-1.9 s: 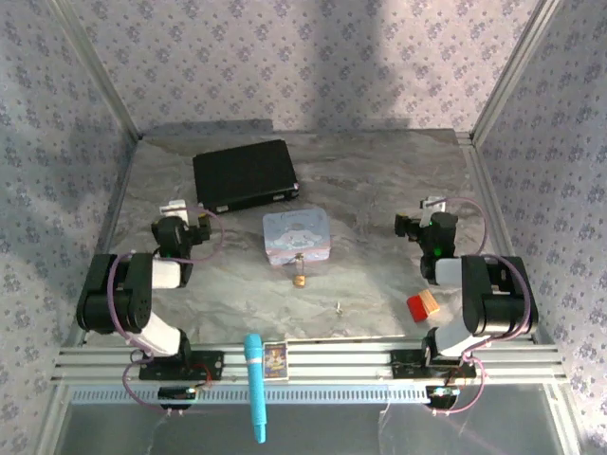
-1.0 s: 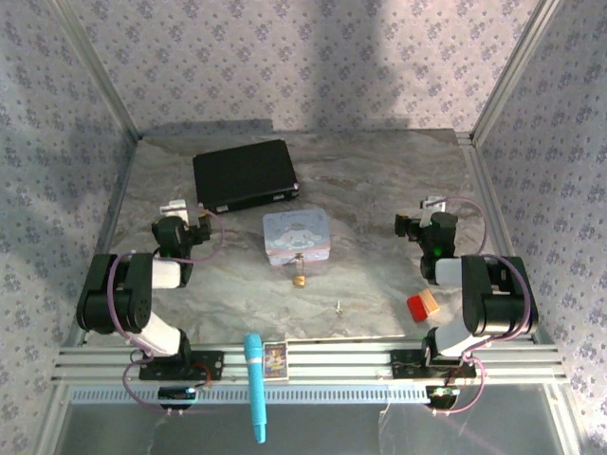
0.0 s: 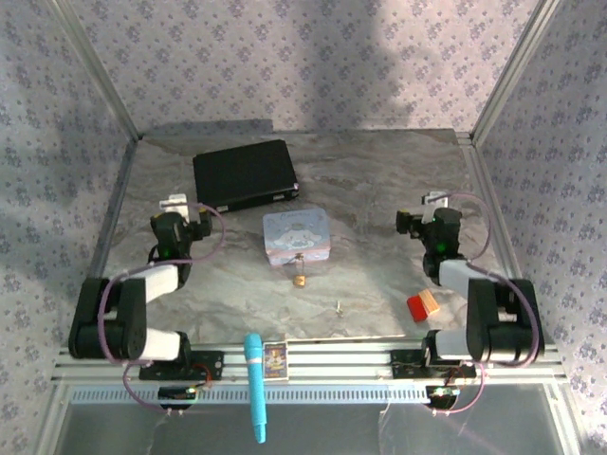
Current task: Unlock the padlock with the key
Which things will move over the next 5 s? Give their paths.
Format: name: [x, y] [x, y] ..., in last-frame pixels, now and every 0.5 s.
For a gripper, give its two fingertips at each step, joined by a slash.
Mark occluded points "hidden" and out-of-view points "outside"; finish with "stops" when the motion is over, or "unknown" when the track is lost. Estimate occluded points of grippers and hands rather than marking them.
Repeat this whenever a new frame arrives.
robot's left gripper: [166, 216]/[200, 211] [167, 210]/[191, 192] [237, 237]/[264, 224] [267, 269]/[296, 260] [270, 277]/[299, 268] [268, 275]/[297, 264] [262, 276]/[290, 265] [270, 272]/[294, 263] [291, 271]/[308, 260] [307, 274]/[314, 246] [319, 271]/[320, 242]
robot's right gripper: [405, 211]/[438, 212] [408, 200]/[438, 209] [358, 246]/[389, 247] [337, 287]/[362, 284] [338, 305]/[356, 303] [338, 307]/[350, 305] [339, 307]/[343, 306] [338, 306]/[339, 306] [342, 294]/[342, 294] [331, 266]/[331, 266] [312, 255]/[312, 255]

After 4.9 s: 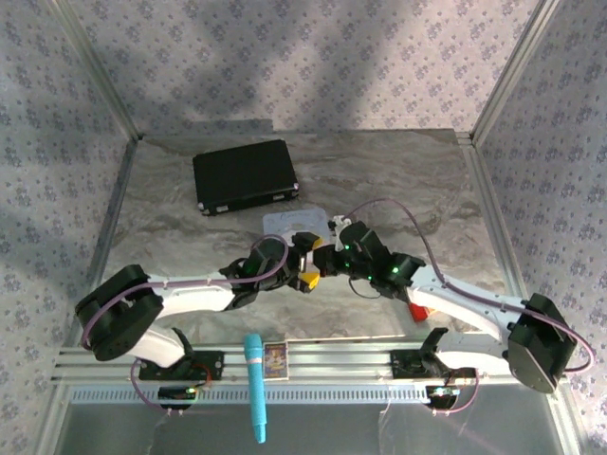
small silver key: hidden hidden hidden hidden hidden [284, 213] [283, 213] [283, 213] [289, 215] [307, 227] [326, 245]
robot's left gripper: [318, 273]/[321, 243] [319, 258]/[319, 244] [314, 257]/[314, 254] [303, 242]/[303, 241] [282, 206]/[282, 206] [285, 198]/[285, 199] [283, 198]/[283, 198] [281, 197]/[281, 197] [280, 199]/[285, 199] [257, 211]/[280, 204] [267, 255]/[294, 249]
robot's right gripper: [314, 255]/[314, 255] [311, 258]/[312, 258] [315, 255]/[316, 255] [312, 244]/[338, 245] [304, 210]/[313, 213] [284, 219]/[287, 217] [283, 216]/[284, 216] [283, 217]/[283, 217] [288, 218]/[288, 218] [312, 229]/[312, 229] [334, 245]/[334, 245]

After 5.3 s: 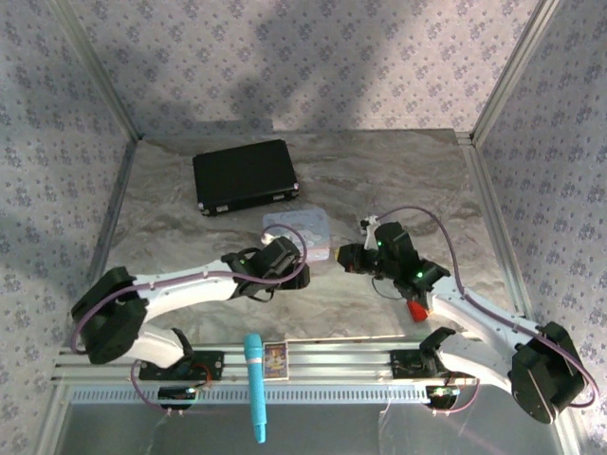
light blue tin box: [297, 236] [297, 236] [297, 236] [295, 237] [292, 237] [288, 237] [287, 235] [286, 233] [286, 230] stops
brass padlock: hidden hidden hidden hidden [297, 275] [295, 271] [293, 268] [295, 265] [298, 262] stops
small silver key: [333, 252] [334, 255] [336, 257] [334, 260] [330, 264] [319, 271] [308, 273] [306, 273] [308, 272] [310, 270] [311, 268]
robot's left gripper: [280, 276]/[303, 275] [292, 274]/[308, 272] [293, 274]/[303, 273] [298, 273]/[303, 272] [296, 274]/[299, 272] [294, 272]/[297, 269] [294, 269]/[296, 266] [294, 264]/[295, 262] [297, 261]/[297, 258] stops
robot's right gripper: [337, 253]/[337, 254] [339, 258]/[339, 258] [339, 259]/[339, 259] [339, 260]/[339, 260] [336, 267]/[336, 267] [324, 273]/[324, 273] [311, 276]/[311, 276] [308, 272]/[308, 273] [312, 275]/[312, 275] [313, 271]/[313, 271] [316, 269]/[316, 269]

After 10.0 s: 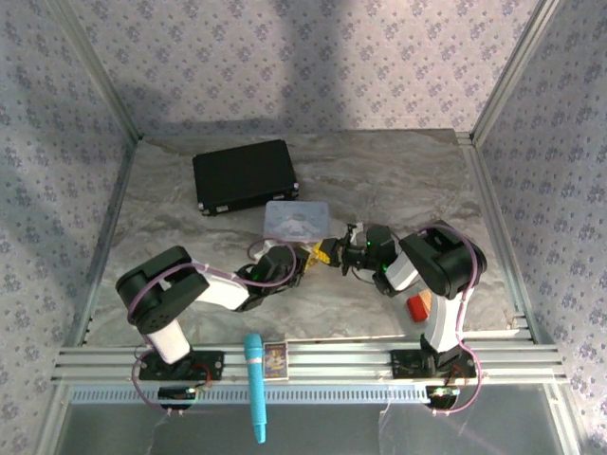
light blue tin box: [297, 226] [304, 231] [309, 228] [312, 222] [312, 220] stops
small silver key: [310, 249] [316, 253] [320, 262] [318, 268] [315, 270] [315, 270] hidden hidden [311, 273] stops
robot's left gripper: [308, 257]/[309, 255] [311, 264]/[312, 262] [309, 258]/[312, 253] [305, 265]/[311, 256] [277, 272]/[291, 253] [247, 275]/[260, 254] [245, 276]/[259, 256] [247, 278]/[263, 258] [254, 277]/[271, 258] [259, 278]/[275, 259] [260, 278]/[276, 260]
robot's right gripper: [313, 249]/[313, 249] [318, 253]/[318, 254] [335, 258]/[336, 258] [330, 261]/[343, 263] [312, 258]/[323, 257] [310, 261]/[320, 259] [313, 278]/[325, 276] [308, 262]/[321, 258] [309, 266]/[315, 263] [313, 276]/[319, 274] [317, 279]/[324, 276]

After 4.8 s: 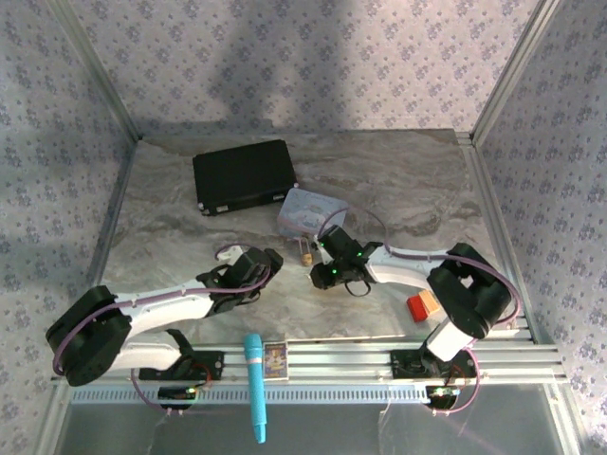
small silver key: [309, 276] [307, 274] hidden hidden hidden hidden hidden hidden [301, 229] [298, 225] [295, 223]
robot's left gripper: [259, 278]/[276, 259] [260, 278]/[276, 260] [260, 278]/[276, 260] [261, 278]/[276, 261] [269, 274]/[282, 256] [280, 263]/[289, 249] [288, 253]/[292, 246] [290, 251]/[290, 250] [278, 234]/[279, 233] [290, 215]/[291, 215] [294, 214]/[294, 214]
robot's right gripper: [315, 279]/[322, 277] [313, 281]/[321, 277] [315, 280]/[320, 277] [318, 277]/[319, 277] [311, 273]/[311, 273] [305, 263]/[305, 263] [300, 260]/[301, 260] [299, 260]/[299, 260] [304, 235]/[328, 234] [301, 222]/[310, 222] [301, 222]/[304, 222]

